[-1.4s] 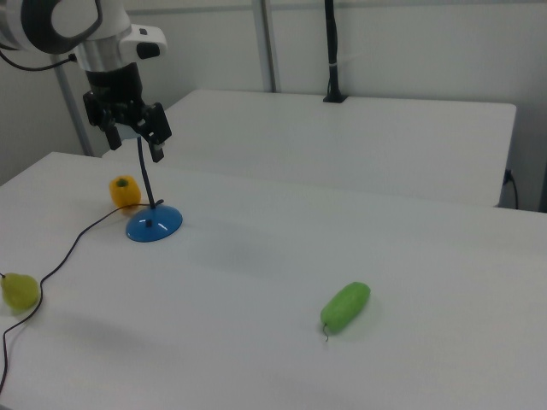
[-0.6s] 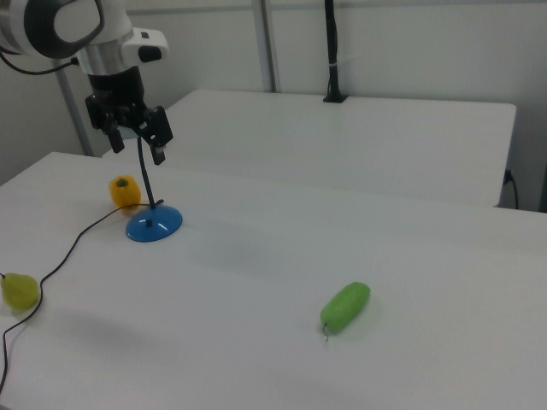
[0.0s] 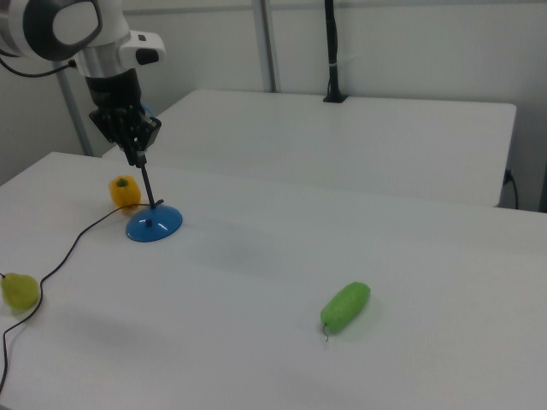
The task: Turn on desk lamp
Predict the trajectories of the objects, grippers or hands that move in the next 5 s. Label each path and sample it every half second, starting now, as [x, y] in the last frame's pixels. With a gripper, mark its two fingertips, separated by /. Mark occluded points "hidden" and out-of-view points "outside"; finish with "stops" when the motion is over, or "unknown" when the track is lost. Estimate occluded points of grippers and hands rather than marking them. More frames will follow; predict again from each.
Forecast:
gripper: [144, 165]/[136, 163] [139, 167]/[138, 167] [137, 180]/[137, 180] [153, 203]/[153, 203] [153, 211]/[153, 211] [151, 218]/[151, 218] [150, 224]/[150, 224] [149, 220]/[149, 220] stops

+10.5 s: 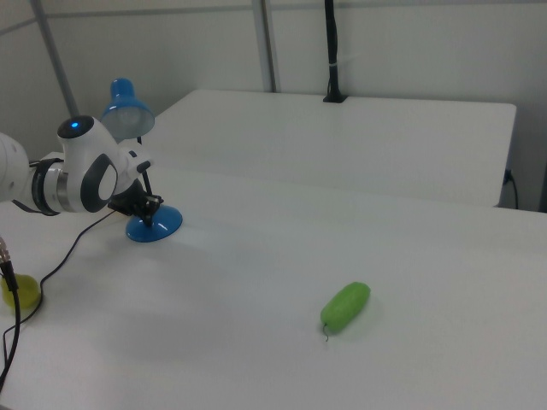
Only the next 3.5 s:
gripper: [149, 221]/[149, 221] [150, 218]/[149, 218] [149, 215]/[149, 215] [135, 234]/[129, 234] [118, 224]/[82, 223] [108, 200]/[67, 194] [111, 181]/[72, 168] [159, 163]/[123, 150]

